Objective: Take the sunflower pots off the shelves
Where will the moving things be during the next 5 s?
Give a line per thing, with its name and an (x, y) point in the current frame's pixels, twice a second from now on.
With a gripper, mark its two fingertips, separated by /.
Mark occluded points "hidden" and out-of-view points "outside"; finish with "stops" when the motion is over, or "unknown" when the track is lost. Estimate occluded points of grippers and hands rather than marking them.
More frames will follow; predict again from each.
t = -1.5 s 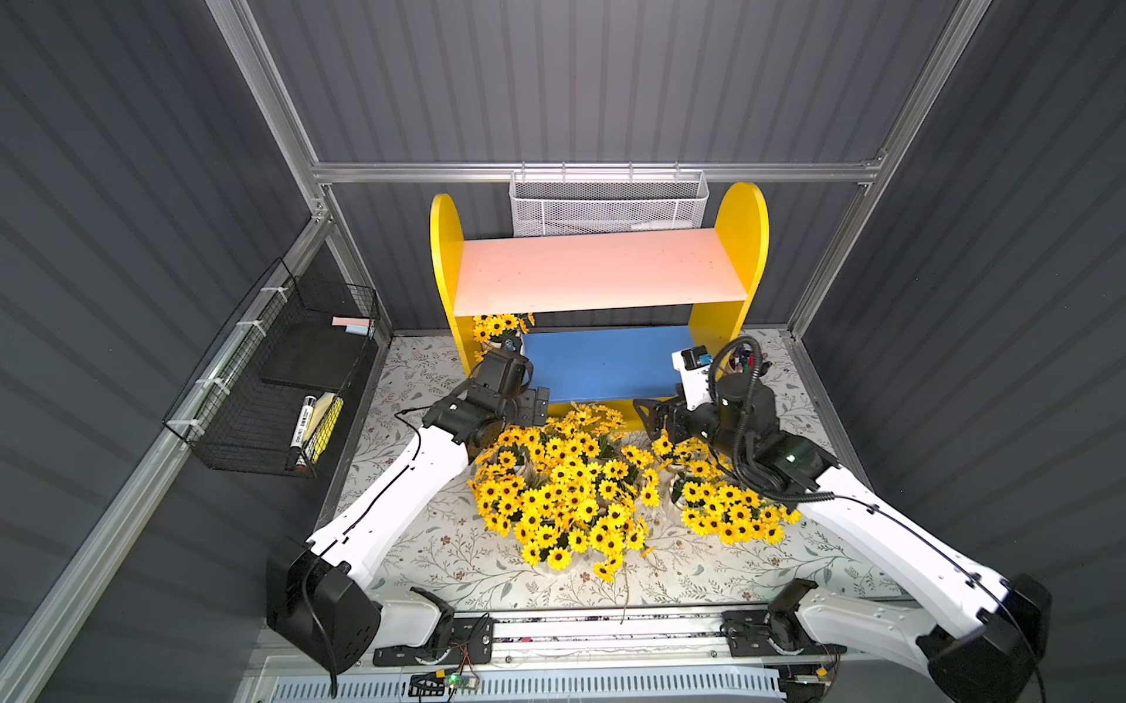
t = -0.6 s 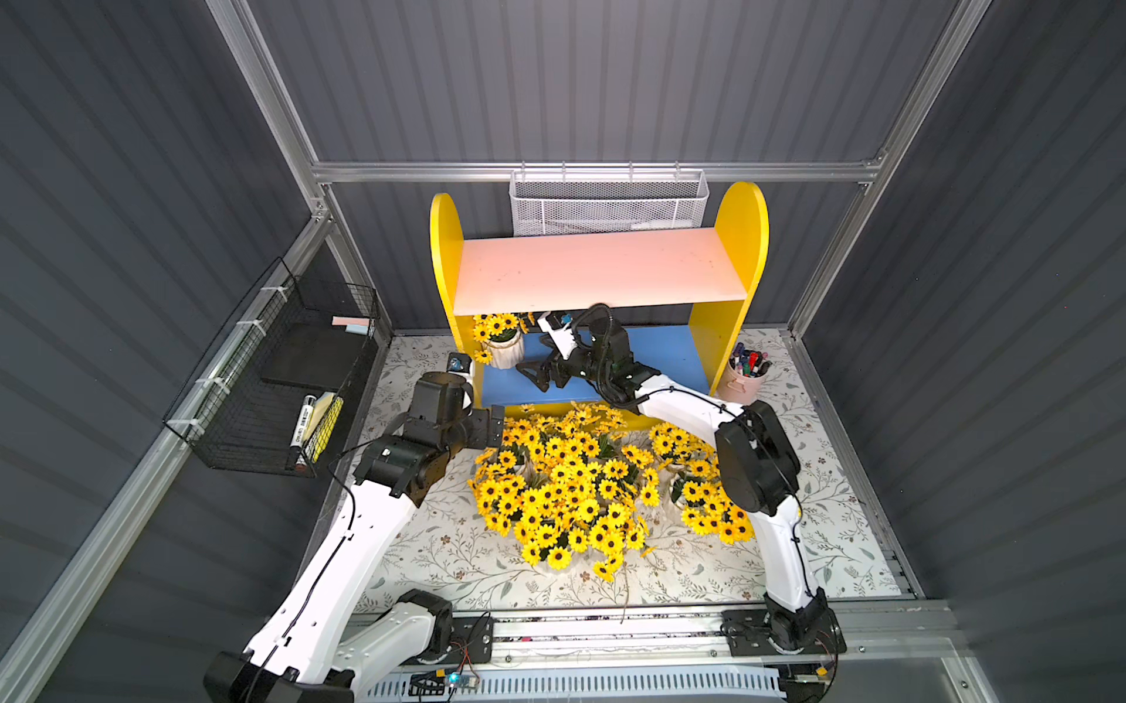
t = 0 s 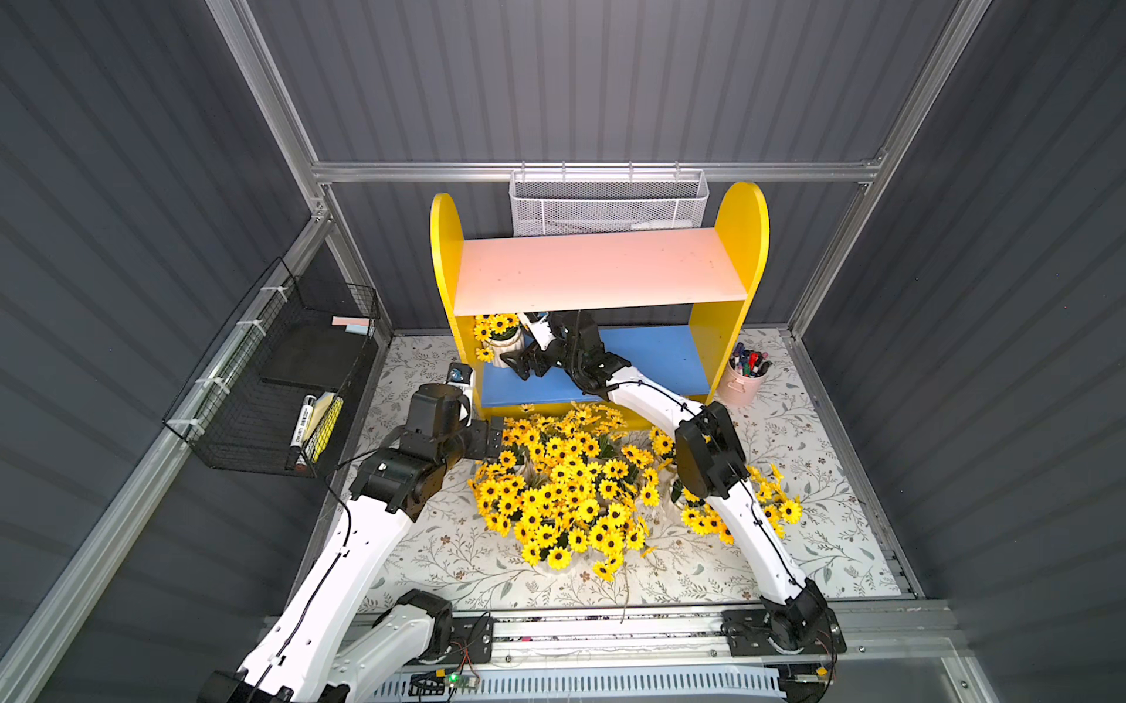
white sunflower pot: (501, 339) (502, 341) (503, 342) (511, 344) (547, 346) (558, 346) (559, 346) (565, 349) (592, 373) (637, 430) (681, 488)
robot's left gripper: (449, 413)/(499, 420) (451, 412)/(501, 420) (452, 413)/(501, 422) (451, 412)/(501, 421) (454, 412)/(504, 422) (456, 414)/(505, 423) (456, 414)/(504, 424) (457, 415)/(506, 425) (482, 413)/(526, 427) (496, 413)/(538, 431) (503, 416)/(544, 436)
robot's right gripper: (499, 357)/(522, 333) (490, 359)/(511, 333) (487, 364)/(506, 338) (498, 373)/(519, 347) (542, 377)/(567, 351) (543, 366)/(569, 338) (537, 366)/(563, 340) (541, 369)/(566, 343) (561, 385)/(589, 354) (606, 451)/(638, 411) (663, 508)/(698, 478)

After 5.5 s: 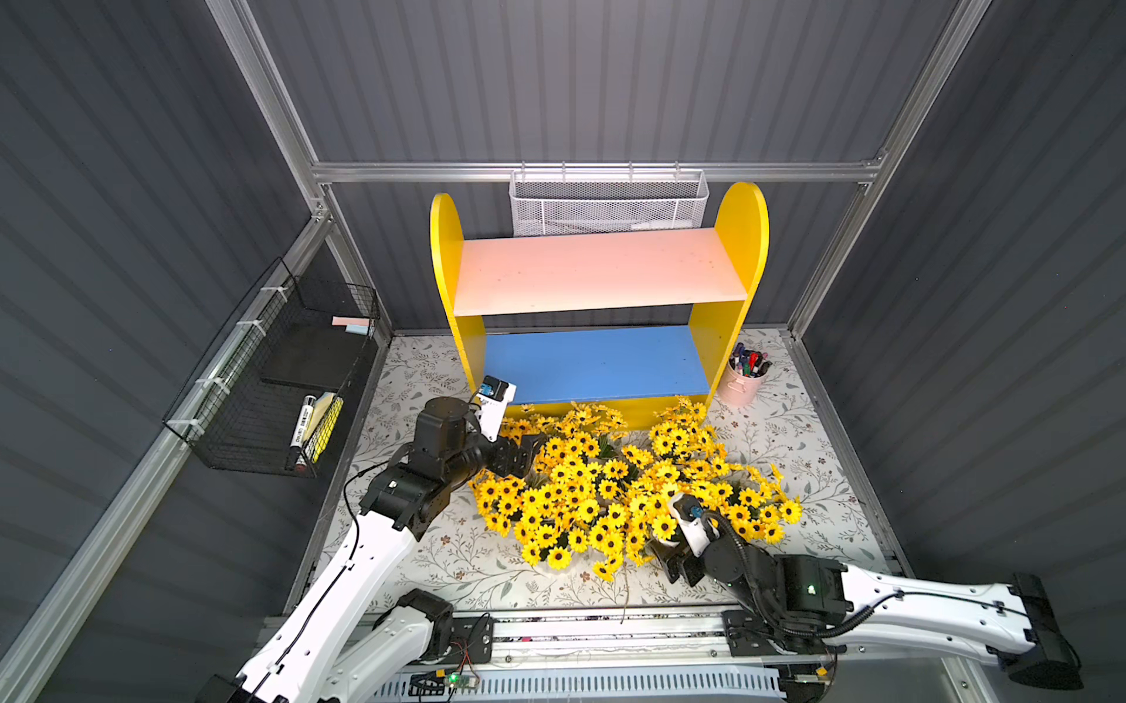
robot's right gripper: (648, 536)/(681, 506) (643, 536)/(678, 512) (643, 538)/(678, 516) (638, 533)/(675, 513) (640, 543)/(679, 520) (651, 558)/(692, 538) (657, 563)/(696, 536) (710, 457)/(754, 452) (798, 471)/(798, 471) (771, 507)/(771, 507) (741, 511)/(741, 511)

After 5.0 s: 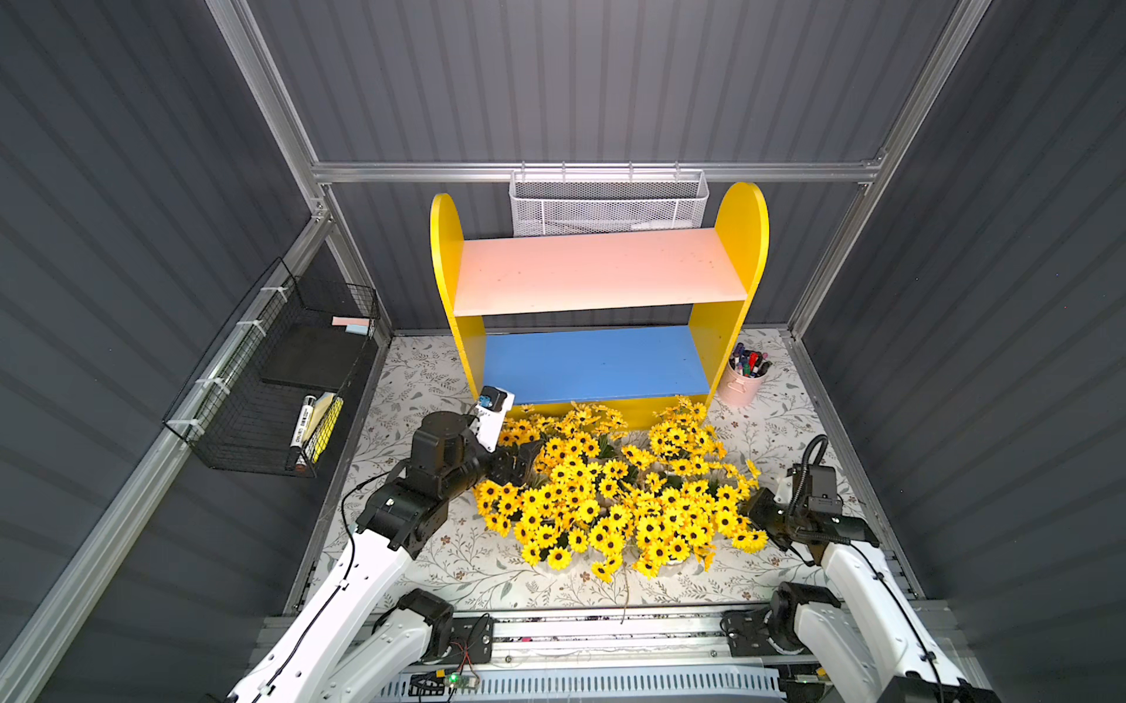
robot's left gripper: (501, 419)/(542, 441) (501, 419)/(542, 441) (469, 413)/(517, 427) (447, 416)/(497, 432) (457, 418)/(502, 436) (411, 418)/(456, 413) (424, 451)/(465, 446) (435, 440)/(475, 439) stops
robot's right gripper: (741, 511)/(741, 511) (724, 515)/(724, 515) (734, 478)/(760, 497) (758, 391)/(786, 419) (762, 363)/(796, 378) (759, 367)/(797, 377) (752, 371)/(789, 381) (742, 378)/(776, 385) (731, 395)/(765, 400) (709, 422)/(744, 418) (725, 416)/(764, 419)

